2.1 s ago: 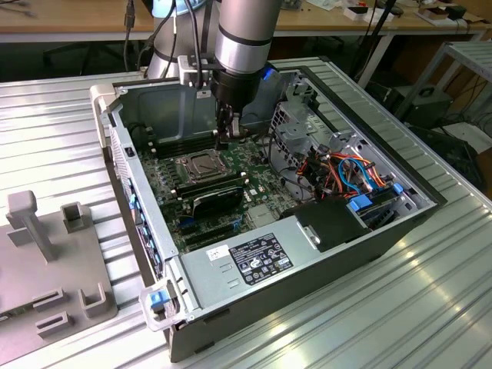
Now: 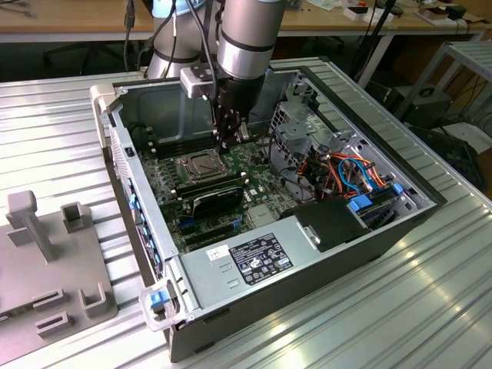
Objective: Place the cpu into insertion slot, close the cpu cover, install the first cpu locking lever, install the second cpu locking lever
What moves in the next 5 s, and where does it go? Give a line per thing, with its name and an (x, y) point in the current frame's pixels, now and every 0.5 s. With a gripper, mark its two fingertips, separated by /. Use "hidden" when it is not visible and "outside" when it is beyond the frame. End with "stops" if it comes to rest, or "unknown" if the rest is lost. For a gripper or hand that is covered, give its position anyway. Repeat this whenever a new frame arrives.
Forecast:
metal cpu locking lever: (229, 158) (228, 158) (224, 159) (221, 161) (219, 163) (217, 165) (215, 167) stops
gripper: (224, 150)/(224, 150) (222, 151)/(223, 151) (220, 158)/(220, 158) (216, 159)/(216, 160) (213, 160)/(213, 160) (210, 161)/(210, 161) (204, 161)/(205, 162) (201, 163)/(201, 163) (201, 161)/(201, 161) (201, 159)/(201, 159) (205, 158)/(205, 158)

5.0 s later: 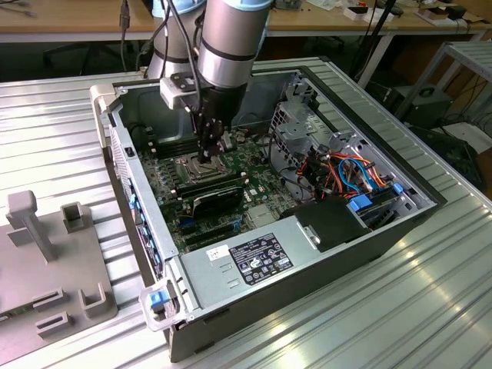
gripper: (205, 158)/(205, 158) (209, 158)/(210, 158) (211, 161)/(211, 161) (211, 165)/(211, 165) (209, 169)/(210, 169) (202, 174)/(202, 174) (195, 178)/(195, 178) stops

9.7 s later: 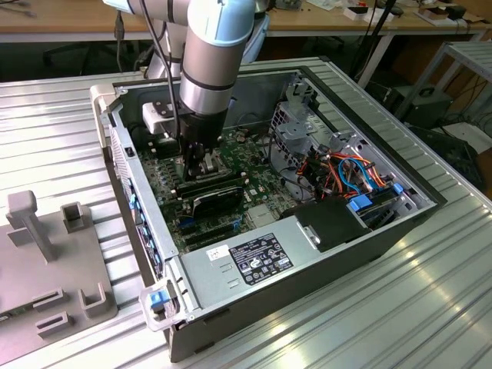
gripper: (191, 176)/(191, 176) (191, 175)/(191, 175) (191, 175)/(191, 175) (191, 175)/(191, 175) (191, 175)/(191, 176) (191, 176)/(191, 176) (190, 177)/(190, 177) (190, 177)/(190, 177) (190, 177)/(190, 177) (190, 174)/(190, 174) (190, 162)/(190, 163)

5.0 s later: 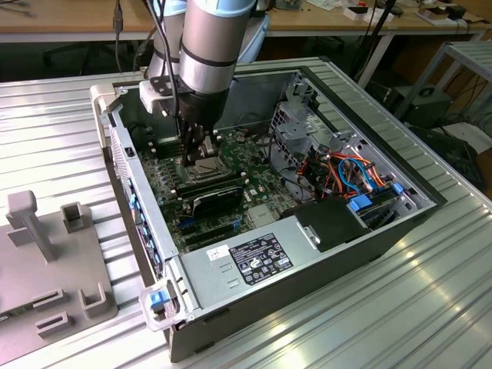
gripper: (190, 162)/(190, 163) (190, 159)/(191, 159) (190, 159)/(191, 159) (190, 159)/(191, 159) (190, 158)/(191, 160) (191, 157)/(193, 160) (199, 155)/(201, 158) (209, 154)/(209, 154) (213, 159)/(213, 159) (215, 162)/(215, 162) (216, 164)/(216, 164)

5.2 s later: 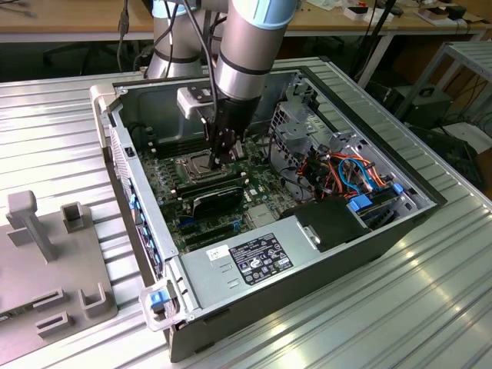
gripper: (216, 164)/(216, 164) (211, 166)/(211, 166) (206, 169)/(206, 169) (199, 172)/(199, 172) (196, 174)/(196, 174) (194, 176)/(194, 177) (194, 178)/(194, 178) (192, 180)/(192, 180) stops

